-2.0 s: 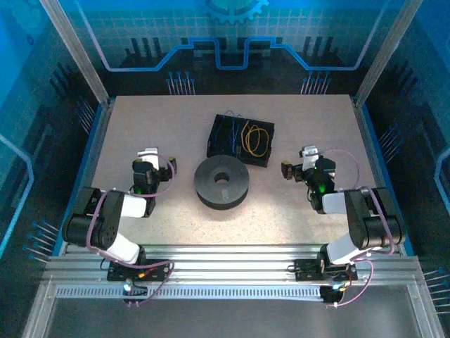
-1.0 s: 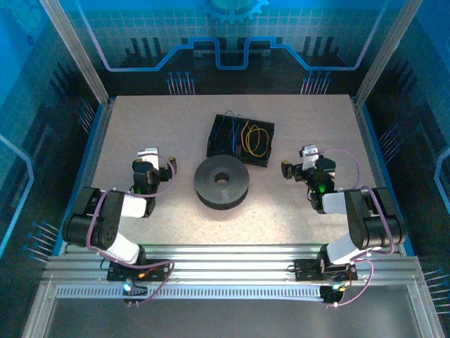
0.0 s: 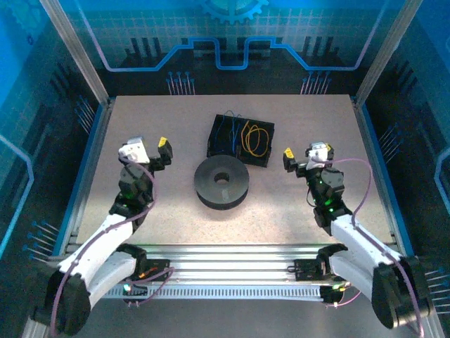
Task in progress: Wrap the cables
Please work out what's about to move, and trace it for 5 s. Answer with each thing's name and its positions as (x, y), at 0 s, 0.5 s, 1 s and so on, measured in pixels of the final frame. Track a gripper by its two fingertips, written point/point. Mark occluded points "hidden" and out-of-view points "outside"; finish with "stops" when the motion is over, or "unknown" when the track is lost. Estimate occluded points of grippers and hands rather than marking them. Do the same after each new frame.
grey cable spool: (221, 182) (221, 182) (221, 182) (223, 181) (229, 178) (198, 172) (192, 165) (192, 158) stops
blue cable: (229, 132) (229, 132) (229, 132) (229, 132) (229, 131) (229, 129) (229, 129) (229, 129) (229, 129) (229, 127) (224, 118)
robot's left gripper: (134, 143)/(162, 139) (145, 163)/(169, 157) (174, 172)/(192, 165) (197, 186)/(210, 177) (212, 175)/(212, 175) (190, 168)/(191, 168) (192, 162)/(192, 162) (194, 160)/(203, 161) (196, 158)/(206, 159) (196, 157)/(211, 158) (179, 154)/(206, 154)
robot's right gripper: (290, 149)/(317, 144) (305, 149)/(328, 153) (274, 160)/(293, 161) (266, 162)/(286, 159) (267, 163)/(285, 160) (252, 155)/(269, 152) (221, 131)/(235, 129) (215, 124)/(225, 123) (218, 126)/(229, 125) (222, 121)/(231, 121) (222, 123)/(225, 123)

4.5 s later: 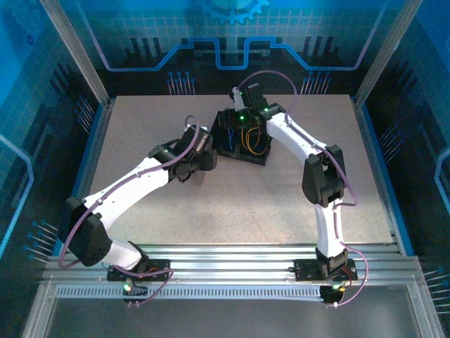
blue cable: (229, 127) (224, 118) (220, 108) (222, 115) (224, 121) (227, 127) (230, 133) (233, 138) (221, 138) (215, 138) (216, 142)
robot's left gripper: (196, 157)/(211, 158) (179, 154)/(207, 154) (168, 161)/(195, 161) (173, 159)/(193, 155) (185, 158)/(200, 152) (201, 148)/(207, 142) (204, 148)/(204, 148) (195, 156)/(200, 155) (176, 158)/(196, 151) (164, 157)/(187, 149) (172, 154)/(192, 149)
robot's right gripper: (222, 121)/(232, 121) (222, 123)/(225, 123) (228, 103)/(229, 103) (256, 109)/(256, 109) (250, 118)/(250, 118) (240, 129)/(240, 129) (248, 131)/(248, 131) (263, 136)/(263, 136) (239, 135)/(239, 135) (233, 134)/(233, 134) (233, 139)/(233, 140)

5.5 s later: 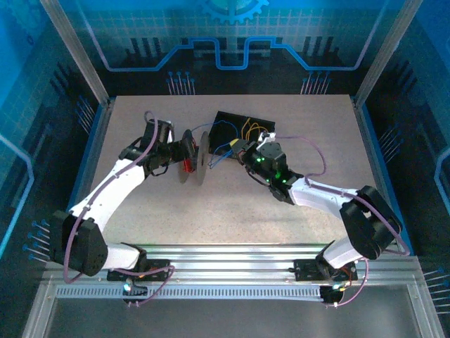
grey cable spool: (194, 156) (194, 156) (193, 158) (193, 160) (196, 156) (195, 156) (195, 147) (191, 129) (193, 126) (192, 129) (194, 131)
blue cable: (216, 144) (214, 144) (214, 144) (214, 144) (215, 144) (220, 139) (222, 143) (209, 163) (212, 154) (211, 156) (213, 161)
robot's left gripper: (173, 154)/(189, 149) (175, 153)/(190, 149) (176, 153)/(189, 149) (177, 154)/(189, 150) (182, 153)/(183, 153) (181, 156)/(182, 156) (179, 143)/(180, 143) (173, 129)/(173, 128) (176, 128)/(177, 128) (174, 129)/(175, 129) (175, 133)/(176, 133)
robot's right gripper: (232, 143)/(233, 143) (231, 141)/(231, 141) (230, 142)/(230, 142) (232, 141)/(232, 141) (233, 142)/(233, 143) (235, 135)/(235, 135) (243, 143)/(243, 143) (224, 164)/(224, 164) (212, 170)/(219, 168) (234, 164)/(243, 160) (246, 155)/(252, 157)

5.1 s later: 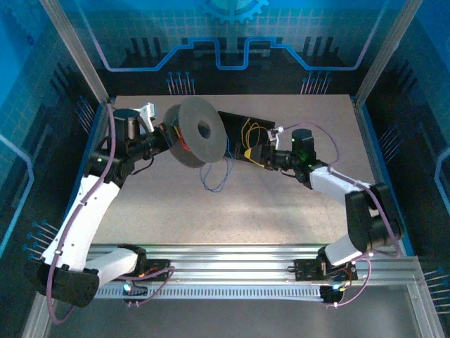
grey cable spool: (195, 132) (197, 131) (197, 131) (197, 131) (195, 129) (185, 115) (176, 100) (181, 104) (200, 124) (216, 142) (223, 151)
blue cable: (214, 162) (216, 162) (216, 162) (216, 162) (217, 163) (216, 166) (215, 166) (224, 154) (229, 120) (245, 91) (255, 95)
robot's left gripper: (176, 133)/(177, 132) (178, 131)/(179, 131) (178, 131)/(179, 131) (179, 131)/(180, 131) (179, 131)/(180, 131) (165, 120)/(166, 119) (159, 101)/(160, 100) (166, 105)/(167, 105) (188, 119)/(189, 119) (204, 135)/(205, 135) (209, 145)/(210, 146)
robot's right gripper: (246, 154)/(250, 158) (236, 153)/(237, 158) (231, 156)/(231, 160) (227, 159)/(228, 164) (224, 165)/(224, 165) (230, 175)/(230, 175) (227, 191)/(228, 191) (235, 177)/(236, 177) (240, 125)/(241, 125) (256, 81)/(256, 80) (275, 72)/(276, 72)

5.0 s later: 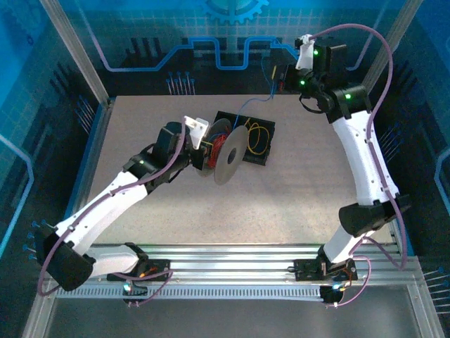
grey cable spool: (223, 151) (213, 135) (203, 120) (201, 115) (201, 112) (203, 112) (215, 121) (227, 130) (225, 143) (222, 157) (223, 163)
blue cable: (255, 95) (252, 110) (248, 125) (233, 137) (216, 148) (204, 155) (218, 147) (231, 140) (227, 142) (223, 144) (223, 148)
robot's left gripper: (209, 145)/(210, 146) (202, 143)/(203, 143) (183, 123)/(184, 123) (172, 108)/(172, 107) (170, 107)/(170, 107) (189, 111)/(190, 111) (199, 112)/(200, 112) (212, 127)/(213, 127) (214, 138)/(215, 138) (212, 151)/(213, 151) (212, 153)/(213, 154)
robot's right gripper: (275, 72)/(276, 72) (284, 93)/(284, 94) (269, 127)/(270, 127) (239, 151)/(239, 150) (216, 165)/(216, 165) (219, 155)/(219, 155) (242, 141)/(242, 141) (244, 135)/(245, 135) (246, 116)/(246, 116) (244, 106)/(251, 107) (250, 123)/(258, 120)

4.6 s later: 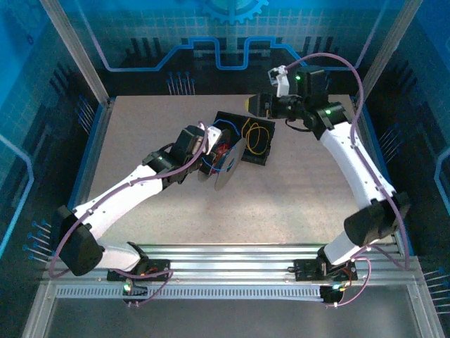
grey cable spool: (221, 160) (223, 164) (225, 167) (227, 168) (228, 168) (230, 169) (227, 163) (206, 136) (182, 102) (182, 95) (202, 108)
blue cable: (222, 144) (223, 149) (223, 152) (223, 152) (226, 145) (239, 128) (253, 117) (242, 116) (219, 116) (203, 125) (207, 135)
robot's left gripper: (212, 152)/(213, 152) (212, 154)/(213, 155) (216, 158)/(217, 159) (218, 159)/(219, 160) (217, 159)/(218, 160) (218, 159)/(219, 159) (216, 161)/(217, 162) (185, 136)/(186, 136) (162, 108)/(162, 107) (159, 95)/(160, 94) (182, 102)/(183, 102)
robot's right gripper: (246, 105)/(255, 105) (246, 132)/(255, 128) (234, 138)/(243, 129) (232, 135)/(237, 130) (242, 130)/(242, 130) (270, 109)/(270, 108) (303, 93)/(303, 93) (303, 120)/(304, 120) (270, 151)/(270, 151) (220, 181)/(220, 181) (215, 178)/(215, 177)

